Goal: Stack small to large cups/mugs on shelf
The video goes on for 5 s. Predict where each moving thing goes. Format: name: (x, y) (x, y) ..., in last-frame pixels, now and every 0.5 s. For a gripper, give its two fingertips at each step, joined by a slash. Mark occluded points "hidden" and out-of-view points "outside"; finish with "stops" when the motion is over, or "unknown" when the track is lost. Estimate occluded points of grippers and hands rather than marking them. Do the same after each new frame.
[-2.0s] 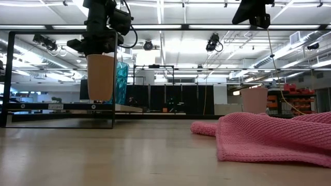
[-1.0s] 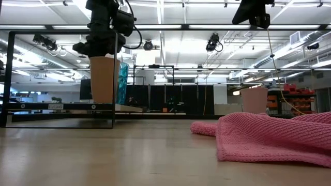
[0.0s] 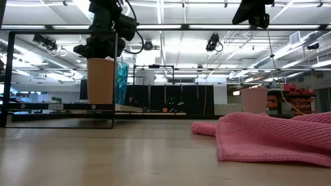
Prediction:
pink cup: (254, 104) (254, 104) (254, 104) (254, 104) (254, 104) (254, 104) (254, 104) (253, 104) (253, 104) (242, 93) (217, 65)
robot's left gripper: (93, 73)/(93, 73) (91, 72)/(92, 72) (90, 67)/(91, 67) (94, 52)/(95, 51) (101, 35)/(101, 34) (102, 22)/(103, 21) (111, 8)/(111, 7) stops
robot's right gripper: (234, 24)/(234, 24) (234, 24)/(234, 24) (234, 24)/(234, 24) (234, 24)/(234, 25) (229, 35)/(229, 35) (254, 58)/(258, 59) (266, 83)/(270, 83) (261, 89)/(265, 90) (259, 88)/(263, 89) (257, 98)/(261, 98) (237, 94)/(237, 94)

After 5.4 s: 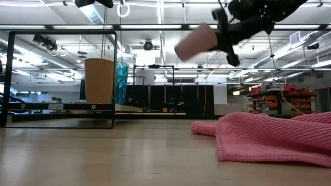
pink cup: (197, 42) (180, 1) (160, 1) (144, 1) (141, 1) (143, 4) (142, 1) (141, 1) (141, 1) (140, 1) (154, 19)
robot's left gripper: (111, 8)/(111, 8) (112, 3)/(112, 3) outside outside outside outside outside (128, 0)/outside outside outside outside
robot's right gripper: (202, 52)/(202, 52) (185, 9)/(185, 9) (154, 6)/(154, 6) (149, 4)/(149, 4) (147, 4)/(147, 4) (148, 7)/(148, 7) (149, 1)/(149, 1) (148, 0)/(148, 0) (148, 2)/(148, 2) (148, 4)/(148, 4) (157, 26)/(158, 26)

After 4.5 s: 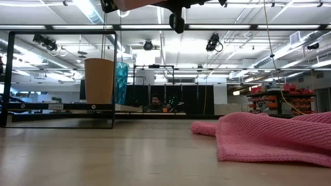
pink cup: (140, 1) (154, 19) (168, 54) (164, 77) (158, 91) (154, 97) (153, 100) stops
robot's left gripper: outside outside (126, 9)/outside (124, 10)/outside (124, 11)/outside (123, 12)/outside (122, 12)/outside (128, 26)/(129, 15) (142, 64)/(145, 57) (145, 74)/(149, 69) (144, 86)/(148, 83)
robot's right gripper: (148, 4)/(148, 4) (157, 26)/(158, 26) (172, 57)/(172, 57) (169, 80)/(169, 80) (163, 90)/(163, 90) (157, 89)/(158, 90) (154, 87)/(157, 90) (157, 53)/(161, 58) (187, 32)/(190, 37) (193, 31)/(196, 36) (193, 32)/(196, 36)

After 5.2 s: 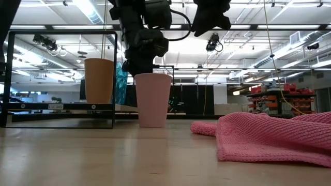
pink cup: (153, 100) (153, 100) (153, 100) (156, 68) (141, 51) (117, 51) (100, 60) (83, 69) (78, 72) (76, 75) (76, 78)
robot's left gripper: (144, 89)/(148, 85) (146, 88)/(148, 87) (148, 87)/(149, 87) (150, 72)/(150, 72) (137, 40)/(137, 40) (119, 30)/(119, 30) (95, 34)/(95, 34) (82, 54)/(82, 54) (78, 65)/(78, 65) (76, 66)/(77, 66) (74, 67)/(75, 66)
robot's right gripper: (193, 32)/(196, 36) (193, 32)/(196, 37) (193, 32)/(196, 37) (193, 32)/(196, 37) (204, 29)/(206, 32) (213, 23)/(213, 23) (213, 23)/(214, 24) (212, 23)/(212, 23) stops

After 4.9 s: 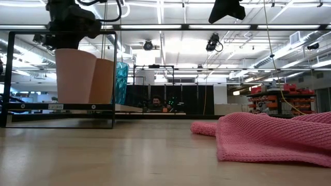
robot's left gripper: (72, 67)/(73, 67) (74, 67)/(76, 65) (74, 51)/(78, 47) (87, 28)/(89, 21) (78, 16)/(77, 11) outside outside outside outside outside (82, 15)/(77, 5)
robot's right gripper: (211, 23)/(211, 23) (211, 23)/(211, 23) (210, 22)/(211, 23) (211, 20)/(211, 21) (220, 11)/(220, 12) outside outside outside outside outside outside

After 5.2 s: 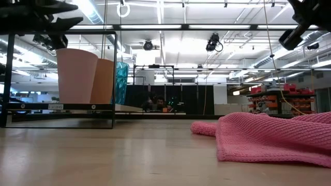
robot's left gripper: (83, 19)/(78, 10) (85, 34)/(80, 26) (88, 37)/(85, 32) (89, 49)/(89, 46) (86, 52)/(89, 50) (80, 55)/(84, 54) (82, 64)/(86, 62) (82, 56)/(86, 55) (82, 59)/(86, 58) stops
robot's right gripper: outside outside/(282, 1) (282, 2)/(281, 3) (281, 11)/(280, 12) (281, 11)/(280, 12) (281, 11)/(280, 12) (281, 13)/(280, 14) (281, 15)/(280, 16) (281, 28)/(280, 29) stops

